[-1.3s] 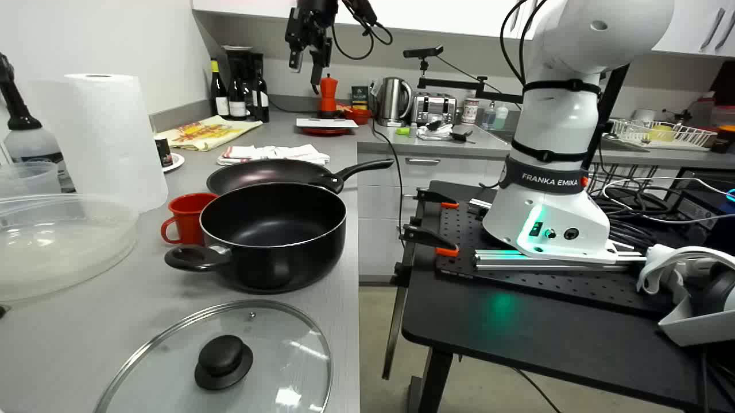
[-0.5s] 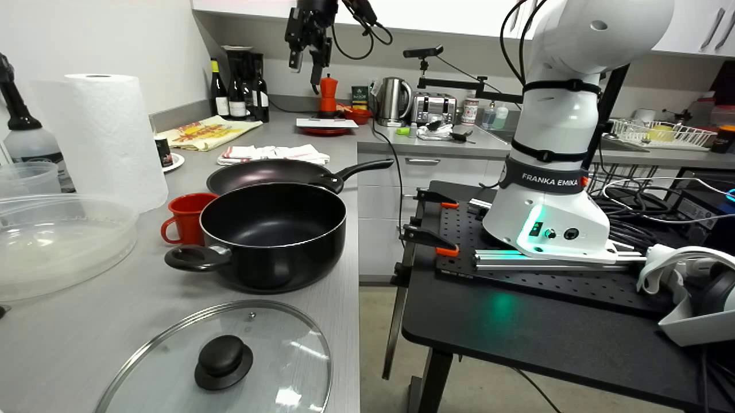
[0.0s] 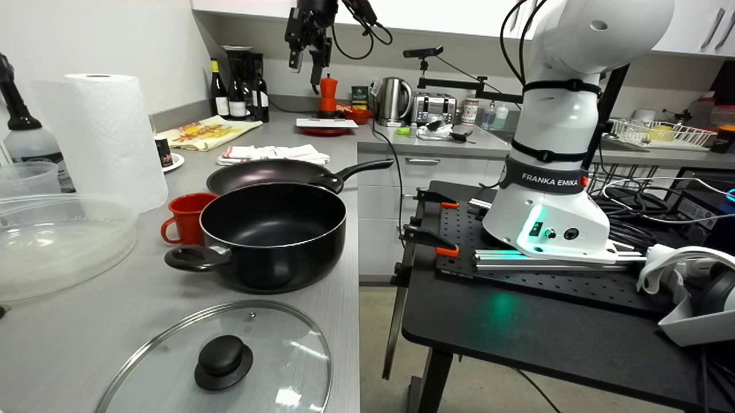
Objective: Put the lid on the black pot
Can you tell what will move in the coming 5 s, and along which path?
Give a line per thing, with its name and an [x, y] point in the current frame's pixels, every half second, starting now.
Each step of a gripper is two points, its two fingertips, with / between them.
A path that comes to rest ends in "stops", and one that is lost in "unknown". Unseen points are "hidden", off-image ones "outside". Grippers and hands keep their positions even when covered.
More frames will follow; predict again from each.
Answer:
gripper: [315, 85]/[295, 75] [311, 89]/[292, 80] [294, 101]/[276, 102] [279, 117]/[266, 130] [264, 131]/[252, 150] [261, 134]/[252, 154] [238, 162]/[237, 187] [220, 216]/[234, 252] [196, 261]/[219, 301] [183, 296]/[213, 336] [188, 318]/[222, 358]

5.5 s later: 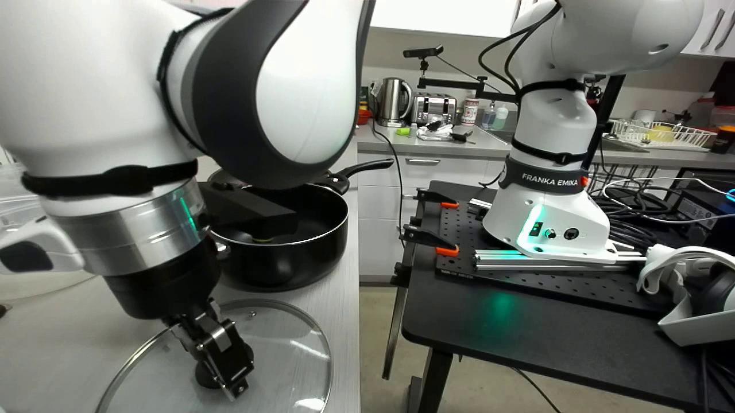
glass lid with black knob: [216, 374] [217, 375] [216, 375] [215, 378] [217, 383] [213, 368] [207, 325] [201, 283] [211, 245] [233, 216] [249, 206]
gripper: [197, 346]/[238, 390] [215, 345]/[254, 387] [215, 348]/[238, 374] [216, 348]/[236, 372] [219, 361]/[243, 386] [211, 333]/[241, 358] [193, 284]/[221, 309] [206, 231]/[222, 251] [226, 197]/[234, 212] [246, 179]/[249, 190] [262, 173]/[261, 181]

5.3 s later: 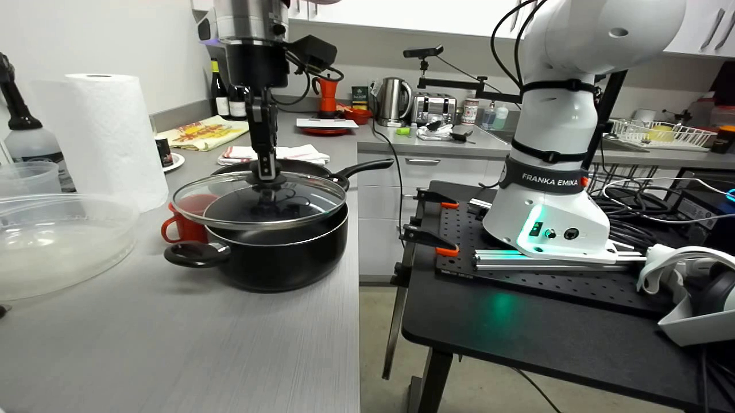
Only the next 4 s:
glass lid with black knob: [260, 200] [269, 205] [274, 210] stops
gripper: [270, 172]/[268, 179] [279, 178]/[276, 185] [282, 183]/[279, 190] [284, 181]/[280, 189] [286, 181]/[282, 191] [285, 185]/[281, 194] [284, 186]/[280, 195] [277, 175]/[270, 190] [273, 170]/[264, 186]

